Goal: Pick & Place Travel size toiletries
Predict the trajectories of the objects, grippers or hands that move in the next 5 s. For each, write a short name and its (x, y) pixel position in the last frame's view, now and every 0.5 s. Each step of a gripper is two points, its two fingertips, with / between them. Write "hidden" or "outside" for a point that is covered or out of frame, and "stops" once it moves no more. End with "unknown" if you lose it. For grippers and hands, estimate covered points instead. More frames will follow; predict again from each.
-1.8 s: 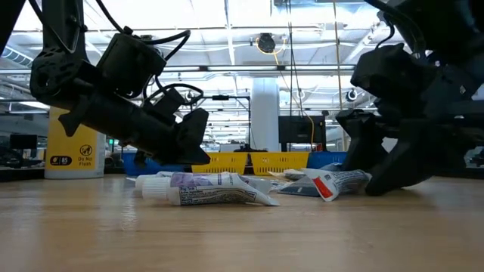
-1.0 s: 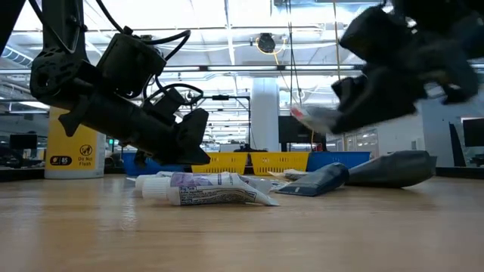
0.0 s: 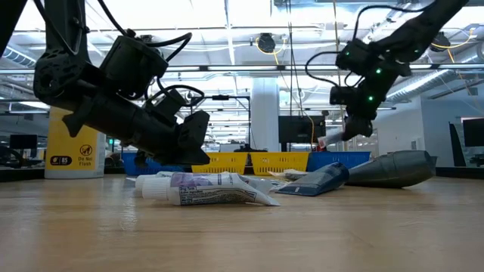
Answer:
dark gray bottle: (390, 170) (390, 170) (390, 170) (390, 170) (390, 170) (390, 170) (390, 170) (390, 170) (390, 170) (389, 170) (379, 165)
robot's left gripper: (209, 161)/(210, 161) (209, 161)/(210, 161) (209, 162)/(210, 161) (211, 142)/(213, 142) (188, 66)/(189, 66) (189, 67)/(190, 67) (211, 116)/(211, 116) (221, 141)/(222, 141) (223, 143)/(224, 143) (223, 143)/(224, 143) (235, 131)/(236, 130)
robot's right gripper: (345, 137)/(345, 134) (343, 152)/(342, 148) (328, 142)/(330, 135) (290, 107)/(292, 108) (314, 115)/(315, 117) (327, 136)/(329, 135) (340, 129)/(339, 133) (387, 144)/(373, 149) (381, 146)/(368, 154) (404, 184)/(390, 186) (379, 168)/(371, 169)

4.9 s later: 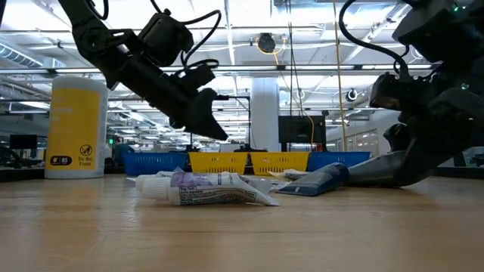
dark gray bottle: (386, 169) (350, 147) (314, 124) (285, 105) (287, 102) (288, 98) (283, 99) (247, 118) (206, 131) (168, 133) (157, 140)
robot's left gripper: (227, 138)/(228, 138) (259, 72)/(255, 78) (285, 87)/(280, 107) (303, 93)/(299, 117) (305, 87)/(304, 102) (310, 81)/(309, 97) (309, 89)/(308, 100) (297, 116)/(295, 130) (215, 123)/(215, 137) (168, 133)/(170, 142) (154, 142)/(161, 150)
robot's right gripper: (395, 182)/(385, 182) (322, 118)/(315, 127) (302, 116)/(292, 130) (301, 103)/(288, 121) (300, 96)/(286, 115) (300, 93)/(286, 112) (300, 94)/(286, 114) (297, 72)/(279, 99) (307, 85)/(294, 106) (315, 91)/(302, 111) (315, 90)/(301, 111)

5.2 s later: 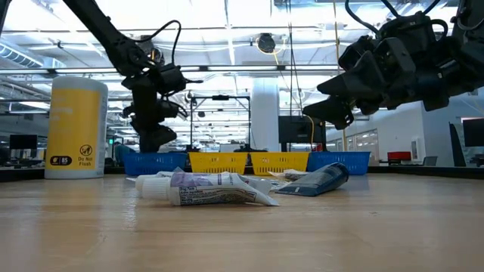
small plastic-wrapped packet: (172, 176) (172, 176) (172, 176) (172, 176) (172, 176) (172, 176) (175, 175) (189, 170) (208, 127) (222, 129) hidden
robot's left gripper: (149, 143)/(157, 151) (158, 150)/(169, 156) (154, 135)/(168, 144) (205, 140)/(216, 141) (227, 129)/(226, 126) (165, 158)/(170, 157) (174, 175)/(180, 169) (191, 178)/(191, 178) (206, 116)/(206, 116) (218, 117)/(218, 117) (215, 145)/(220, 144)
robot's right gripper: (315, 90)/(301, 111) (314, 90)/(301, 110) (315, 90)/(301, 111) (311, 126)/(308, 138) (314, 121)/(306, 131) (314, 122)/(307, 133) stops

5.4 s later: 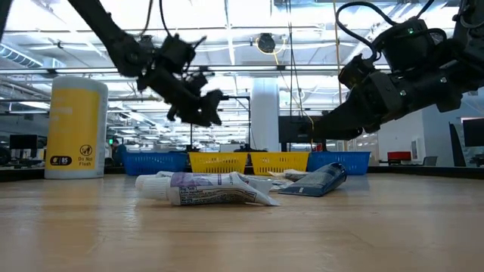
white tube with white cap: (184, 183) (184, 183) (184, 183) (184, 183) (184, 183) (184, 183) (187, 183) (223, 130) (286, 116) hidden hidden
robot's left gripper: (213, 126)/(223, 124) (210, 136)/(216, 136) (170, 148)/(175, 145) (161, 138)/(169, 132) (168, 141)/(176, 136) (159, 142)/(166, 136) (151, 142)/(157, 136) (142, 150)/(148, 145) (153, 153)/(160, 150) (163, 158)/(171, 155) (167, 157)/(176, 153)
robot's right gripper: (312, 127)/(308, 136) (315, 134)/(311, 142) (315, 125)/(309, 135) (281, 87)/(274, 104) (223, 128)/(225, 141) (176, 146)/(190, 154) (169, 191)/(181, 194) (185, 156)/(187, 157) (290, 107)/(291, 106) (338, 147)/(338, 146) (331, 160)/(330, 157)

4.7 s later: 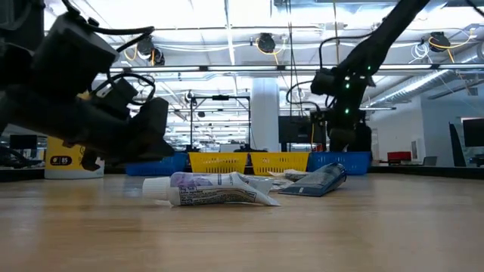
dark blue tube: (318, 181) (318, 181) (318, 181) (318, 181) (318, 181) (306, 159) (294, 138) (284, 140) (283, 148) hidden hidden
robot's left gripper: (166, 157)/(175, 153) (167, 157)/(176, 153) (167, 158)/(176, 153) (167, 158)/(176, 153) (174, 154)/(183, 150) (177, 152)/(186, 148) stops
robot's right gripper: (332, 156)/(332, 155) (332, 152)/(332, 147) (321, 127)/(324, 122) (319, 112)/(300, 123) (344, 174)/(312, 172) (330, 187)/(310, 184) (285, 125)/(286, 124) (287, 140)/(290, 135) (281, 151)/(285, 147) (280, 149)/(285, 144) (275, 118)/(278, 114)

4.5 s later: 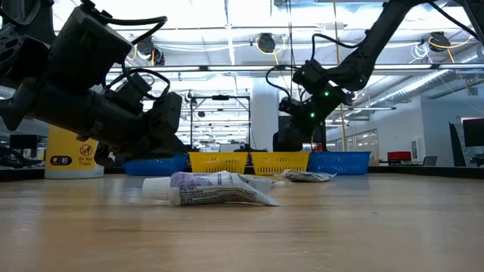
dark round item in clear wrap: (304, 176) (304, 176) (304, 176) (296, 175) (287, 171) (279, 158) (271, 145) (259, 137) (234, 127) (223, 127) (223, 134)
robot's left gripper: (178, 154)/(187, 150) (178, 154)/(187, 150) (178, 153)/(187, 150) (178, 154)/(187, 150) (221, 148)/(227, 143) (250, 147)/(263, 135) (259, 137)/(266, 128) (262, 134)/(262, 133) (224, 109)/(224, 109) (219, 126)/(221, 125) (216, 133)/(225, 127)
robot's right gripper: (280, 149)/(285, 144) (275, 118)/(278, 114) (324, 168)/(327, 168) (321, 179)/(322, 180) (306, 162)/(306, 162) (295, 143)/(295, 143) (289, 129)/(289, 129) (290, 129)/(290, 128) (309, 124)/(310, 124) (308, 120)/(309, 120) (308, 120)/(309, 120)

